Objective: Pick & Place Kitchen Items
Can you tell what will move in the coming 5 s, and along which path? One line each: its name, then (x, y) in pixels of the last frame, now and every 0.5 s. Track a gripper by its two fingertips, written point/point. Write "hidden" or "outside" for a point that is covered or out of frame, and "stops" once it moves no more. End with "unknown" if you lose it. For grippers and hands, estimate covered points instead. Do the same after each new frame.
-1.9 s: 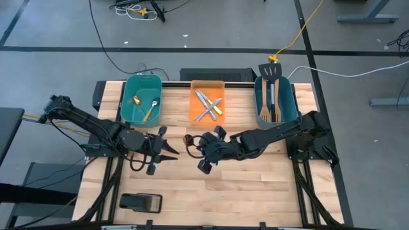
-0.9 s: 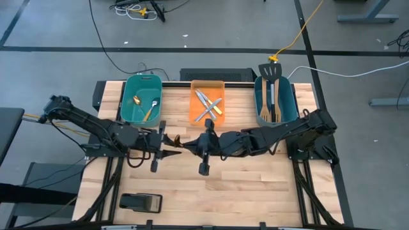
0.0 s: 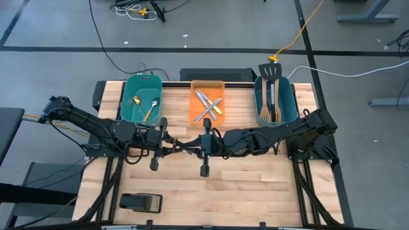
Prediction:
copper spoon with dark handle: (179, 148) (178, 145) (177, 143) (176, 138) (175, 138) (174, 137) (174, 135) (168, 126) (154, 107) (142, 94) (136, 93)
robot's left gripper: (184, 145)/(183, 150) (186, 143)/(184, 152) (186, 141)/(184, 152) (186, 140)/(184, 150) (188, 144)/(188, 146) (188, 142)/(188, 142) (183, 137)/(183, 137) (178, 129)/(178, 129) (160, 110)/(160, 110) (145, 100)/(145, 100) (138, 100)/(138, 100)
robot's right gripper: (180, 146)/(180, 146) (179, 145)/(179, 144) (178, 143)/(178, 143) (177, 138)/(177, 138) (177, 140)/(177, 139) (178, 138)/(178, 137) (179, 136)/(179, 134) (180, 138)/(180, 137) (183, 142)/(184, 141) (186, 150)/(186, 149) (188, 152)/(188, 151)

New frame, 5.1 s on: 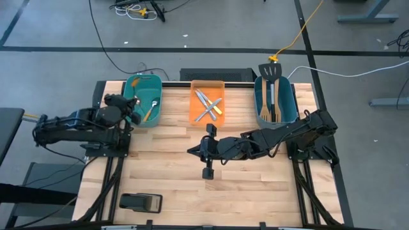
copper spoon with dark handle: (135, 93) (133, 94) (134, 93) (135, 97) (136, 101) (138, 105) (143, 108) stops
robot's left gripper: (137, 100)/(137, 100) (136, 101)/(136, 101) (136, 102)/(136, 102) (137, 103)/(137, 103) (137, 104)/(138, 104) (136, 100)/(137, 101) (139, 95)/(140, 95) (163, 113)/(163, 114) (169, 136)/(169, 136) (165, 155)/(165, 156) (165, 158)/(165, 159)
robot's right gripper: (188, 152)/(188, 151) (188, 152)/(188, 151) (188, 152)/(188, 151) (189, 152)/(189, 151) (189, 152)/(189, 151) (189, 152)/(189, 151) (189, 152)/(189, 151) (194, 152)/(194, 151) (196, 163)/(196, 162) (214, 152)/(215, 151) (231, 144)/(231, 143)

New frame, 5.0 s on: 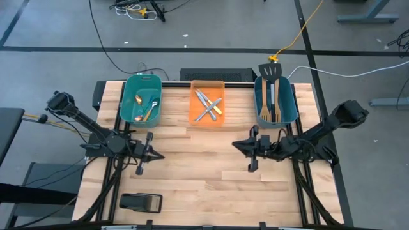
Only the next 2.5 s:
robot's left gripper: (165, 158)/(165, 159) (164, 160)/(164, 160) (164, 160)/(164, 160) (164, 160)/(164, 160) (169, 142)/(169, 143) (166, 133)/(166, 133)
robot's right gripper: (231, 144)/(231, 143) (243, 139)/(243, 138) stops

